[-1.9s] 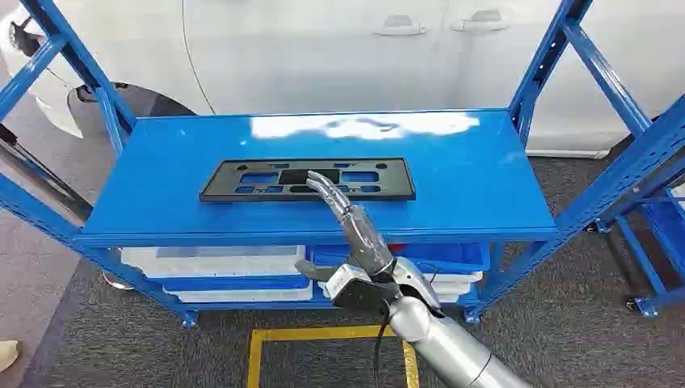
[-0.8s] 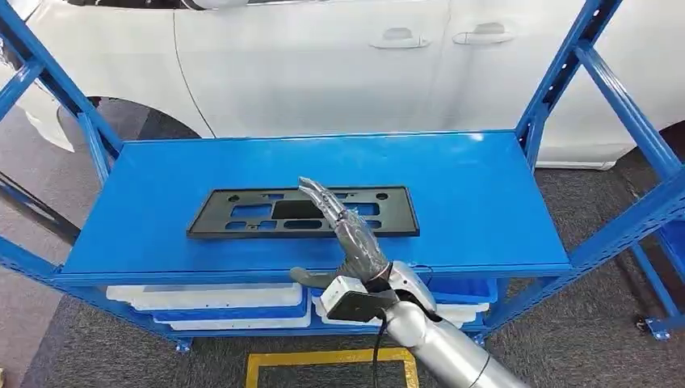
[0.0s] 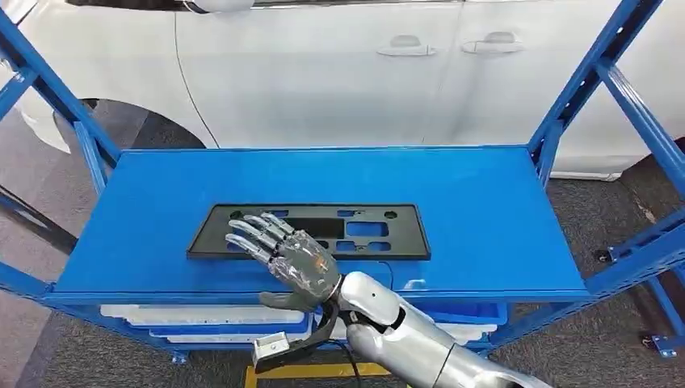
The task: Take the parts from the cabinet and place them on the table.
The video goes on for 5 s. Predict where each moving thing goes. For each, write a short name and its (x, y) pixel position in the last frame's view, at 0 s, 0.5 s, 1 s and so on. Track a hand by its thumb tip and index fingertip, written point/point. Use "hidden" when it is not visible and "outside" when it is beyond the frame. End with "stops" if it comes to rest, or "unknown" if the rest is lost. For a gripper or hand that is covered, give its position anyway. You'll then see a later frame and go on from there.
black license plate holder: (309, 232) (317, 238) (312, 241) (315, 244) (311, 241) (309, 236) (309, 230) (308, 223) (351, 195) (394, 167) (431, 148)
right robot hand: (259, 297)/(226, 238) (258, 306)/(215, 258) (254, 316)/(203, 274) (255, 305)/(205, 264) (271, 276)/(240, 237) (285, 256)/(265, 221) (294, 249)/(278, 221) (303, 242)/(290, 221) (339, 234)/(334, 209) (376, 225)/(378, 196) (405, 224)/(414, 191)

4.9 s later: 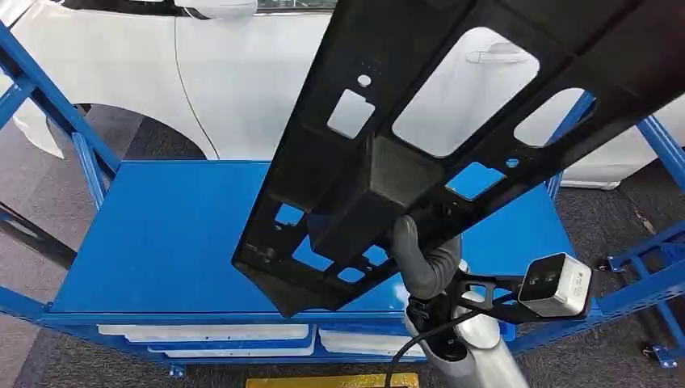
black license plate holder: (428, 145) (440, 159) (452, 174) (463, 180) (471, 182) (470, 182) (468, 187) (467, 187) (473, 194) (483, 212) (493, 249)
right robot hand: (405, 219)/(413, 187) (406, 244)/(417, 207) (407, 270)/(421, 228) (419, 278)/(433, 227) (429, 279)/(443, 219) (425, 274)/(434, 215) (419, 279)/(428, 222) (418, 277)/(425, 222) (421, 285)/(430, 230) (426, 310)/(438, 256) (440, 344)/(455, 290)

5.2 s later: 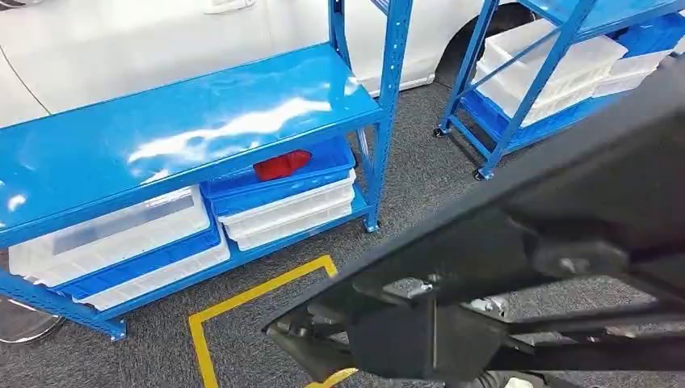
black license plate holder: (498, 268) (498, 273) (438, 199) (414, 180) (424, 174) (444, 179) (461, 185) (465, 197) (459, 203) (451, 187) (444, 172)
right robot hand: (448, 359)/(464, 305) (433, 360)/(449, 307) (398, 292)/(396, 235) (380, 273)/(387, 224) (387, 272)/(396, 222) (403, 280)/(405, 224) (415, 287)/(413, 227) (415, 293)/(411, 232) (411, 298)/(408, 236) (408, 282)/(411, 226) (405, 266)/(414, 215)

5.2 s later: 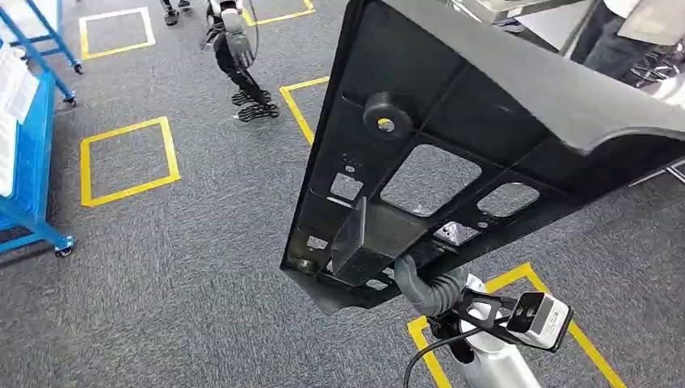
black license plate holder: (441, 166) (441, 174) (441, 178) (443, 170) (450, 165) (454, 163) (455, 162) (458, 161) (462, 161) stops
right robot hand: (404, 259)/(415, 211) (405, 267)/(417, 218) (407, 272)/(418, 222) (407, 269)/(419, 218) (415, 266)/(426, 216) (417, 264)/(428, 213) (418, 263)/(430, 211) (420, 263)/(433, 212) stops

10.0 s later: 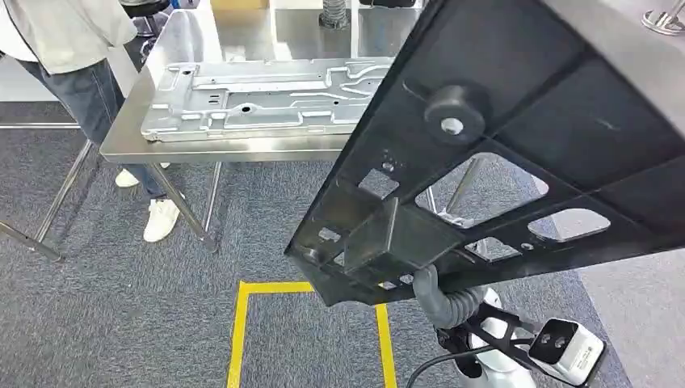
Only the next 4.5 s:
black license plate holder: (471, 164) (474, 161) (444, 159) (424, 156) (424, 154) (429, 148) (445, 140) (457, 137) (460, 139) (480, 133)
right robot hand: (424, 268)/(440, 215) (431, 264)/(447, 211) (415, 257)/(438, 215) (408, 249)/(431, 208) (410, 246)/(433, 205) (414, 240)/(437, 199) (424, 232)/(448, 191) (431, 230)/(457, 190) (433, 232)/(459, 192) (450, 225)/(476, 186)

